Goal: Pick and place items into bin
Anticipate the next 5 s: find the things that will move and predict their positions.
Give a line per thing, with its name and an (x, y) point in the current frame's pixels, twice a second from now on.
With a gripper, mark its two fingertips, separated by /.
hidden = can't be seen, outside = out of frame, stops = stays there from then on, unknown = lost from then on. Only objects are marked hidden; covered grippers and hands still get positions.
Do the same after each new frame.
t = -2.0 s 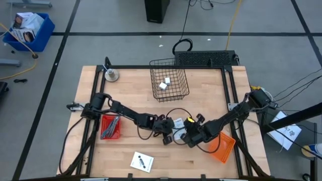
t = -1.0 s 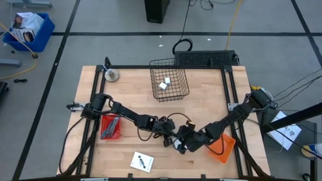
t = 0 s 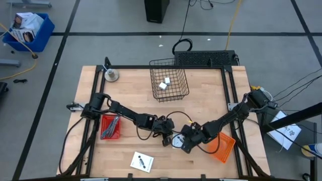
white box with green edge: (180, 139) (183, 133) (185, 131) (184, 131) (182, 129) (181, 128) (180, 128) (179, 128) (182, 130) (185, 130) (182, 133)
robot's left gripper: (173, 134)/(173, 134) (172, 134)/(172, 134) (173, 122)/(173, 122) (174, 125)/(174, 125) (175, 129)/(175, 129) (173, 130)/(173, 130) (173, 129)/(173, 130) (173, 130)/(174, 130) (175, 131)/(175, 132) (178, 130)/(178, 130) (179, 130)/(179, 131)
robot's right gripper: (184, 136)/(184, 136) (187, 129)/(187, 129) (192, 133)/(192, 133) (193, 137)/(193, 137) (188, 131)/(188, 131) (185, 129)/(185, 129) (184, 130)/(184, 130) (181, 129)/(181, 129) (181, 129)/(181, 129) (192, 127)/(192, 127) (185, 130)/(185, 130)

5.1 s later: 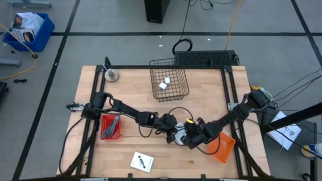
robot's left gripper: (178, 132)/(178, 132) (176, 132)/(176, 132) (174, 134)/(174, 134) (174, 132)/(174, 132) (173, 133)/(173, 134) (173, 134)/(173, 135) (175, 132)/(175, 133) (174, 133)/(175, 133) (170, 127)/(170, 128) (166, 125)/(166, 126) (165, 123)/(165, 123)
robot's right gripper: (186, 129)/(186, 129) (190, 124)/(190, 124) (189, 128)/(189, 128) (185, 127)/(185, 127) (183, 129)/(183, 129) (182, 131)/(182, 131) (179, 135)/(179, 135) stops

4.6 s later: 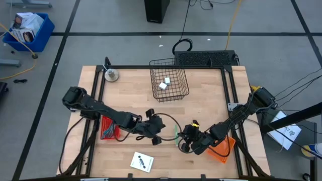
robot's left gripper: (166, 125)/(166, 126) (165, 123)/(165, 124) (165, 123)/(165, 124) (165, 122)/(166, 123) (166, 124)/(166, 126) (158, 132)/(158, 134) (144, 126)/(144, 127) (143, 131)/(143, 132) (142, 133)/(141, 135) stops
robot's right gripper: (179, 134)/(179, 134) (179, 134)/(179, 134) (179, 134)/(179, 134) (176, 133)/(177, 131) (170, 132)/(173, 124) (166, 129)/(169, 122) (167, 124)/(172, 118) (172, 134)/(179, 129) (174, 135)/(182, 131) (173, 132)/(181, 128) (175, 132)/(182, 128)

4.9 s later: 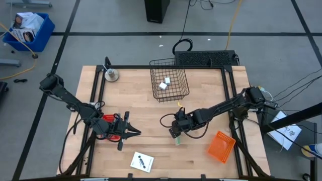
white box with green edge: (178, 135) (179, 136) (180, 138) (177, 135) (175, 131) (173, 128) (172, 128) (172, 128) (171, 129) (184, 135) (187, 136)
robot's left gripper: (142, 133)/(141, 135) (142, 132)/(142, 133) (149, 124)/(149, 125) (166, 132)/(166, 132) (168, 139)/(168, 139) (165, 131)/(165, 131) (167, 129)/(167, 129) (166, 128)/(166, 128) (164, 129)/(164, 129) (165, 130)/(165, 130) (167, 130)/(168, 130)
robot's right gripper: (173, 132)/(181, 128) (177, 132)/(178, 131) (179, 137)/(179, 137) (183, 144)/(183, 144) (180, 139)/(180, 139) (172, 135)/(172, 135) (181, 126)/(181, 126) (177, 128)/(177, 128) (175, 128)/(175, 128) (169, 130)/(169, 130) (181, 129)/(181, 129)

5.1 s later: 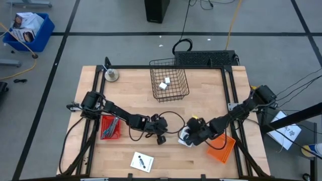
white box with green edge: (187, 136) (179, 134) (176, 133) (176, 132) (175, 130) (173, 128) (170, 127) (169, 128) (182, 141) (186, 144) (178, 140)
robot's right gripper: (185, 131)/(185, 131) (175, 133)/(175, 133) (180, 132)/(180, 132) (183, 136)/(183, 136) (179, 130)/(179, 130) (177, 127)/(177, 127) (174, 123)/(174, 123) (170, 123)/(170, 123) (171, 129)/(171, 129) (182, 139)/(182, 139) (181, 137)/(181, 137)

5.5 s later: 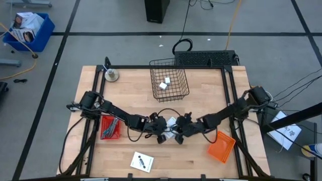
white box with green edge: (171, 128) (174, 125) (173, 125) (173, 125) (172, 126) (171, 126) (171, 125) (173, 119) (176, 114) (174, 116) (173, 124)
robot's left gripper: (167, 127)/(167, 128) (169, 126)/(169, 126) (165, 120)/(165, 120) (165, 123)/(165, 123) (165, 123)/(165, 124) (165, 124)/(165, 124) (164, 126)/(164, 126) (163, 123)/(163, 124) (163, 123)/(164, 124) (165, 119)/(165, 120) (163, 121)/(163, 122)
robot's right gripper: (172, 129)/(172, 129) (178, 133)/(178, 133) (177, 132)/(177, 132) (172, 129)/(172, 129) (171, 127)/(171, 127) (169, 125)/(169, 125) (167, 126)/(167, 126) (166, 123)/(166, 123) (167, 120)/(167, 120) (174, 114)/(174, 114) (173, 125)/(173, 125)

